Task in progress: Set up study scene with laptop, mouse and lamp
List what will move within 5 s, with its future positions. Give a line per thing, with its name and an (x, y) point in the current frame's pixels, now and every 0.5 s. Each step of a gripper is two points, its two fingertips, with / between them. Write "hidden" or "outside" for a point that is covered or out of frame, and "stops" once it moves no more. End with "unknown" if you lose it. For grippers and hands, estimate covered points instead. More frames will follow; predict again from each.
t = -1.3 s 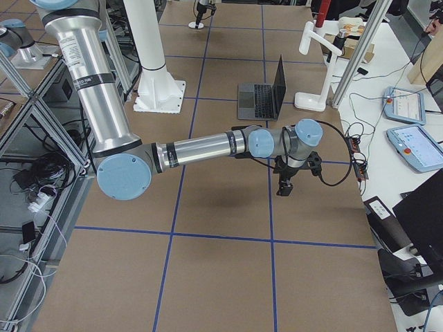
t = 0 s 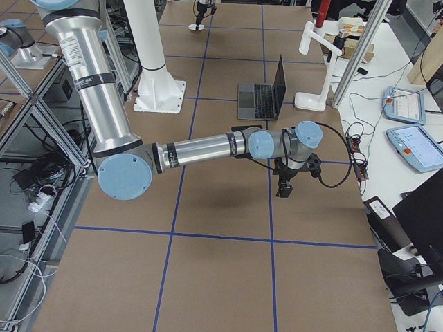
white computer mouse: (196, 27) (200, 33) (206, 40) (213, 51) (221, 61) (229, 75) (239, 100) (247, 120) (247, 124) (247, 128) (246, 130)
robot's left gripper: (196, 24)/(194, 27) (201, 31)/(199, 33) (206, 37)/(204, 38) (213, 44)/(211, 45) (223, 53)/(221, 55) (231, 72)/(230, 76) (243, 100)/(243, 106) (251, 114)/(251, 121) (252, 118)/(252, 125) (247, 121)/(248, 128) (246, 122)/(247, 129)

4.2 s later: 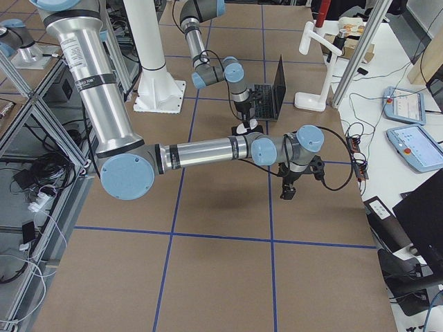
robot's left gripper: (250, 120)/(250, 127) (246, 122)/(247, 129) (246, 121)/(247, 130) (247, 119)/(248, 129) (255, 100)/(257, 110) (261, 65)/(260, 73) (264, 25)/(260, 31) (264, 0)/(260, 5) outside/(257, 3) outside/(256, 3) outside/(253, 2)
robot's right gripper: (279, 177)/(283, 197) (279, 177)/(283, 197) (279, 177)/(282, 197) (280, 177)/(283, 197) (282, 175)/(285, 195) (284, 174)/(288, 194) (283, 172)/(287, 192) (274, 178)/(277, 199) (260, 183)/(262, 205) (259, 184)/(260, 205) (258, 180)/(260, 201)

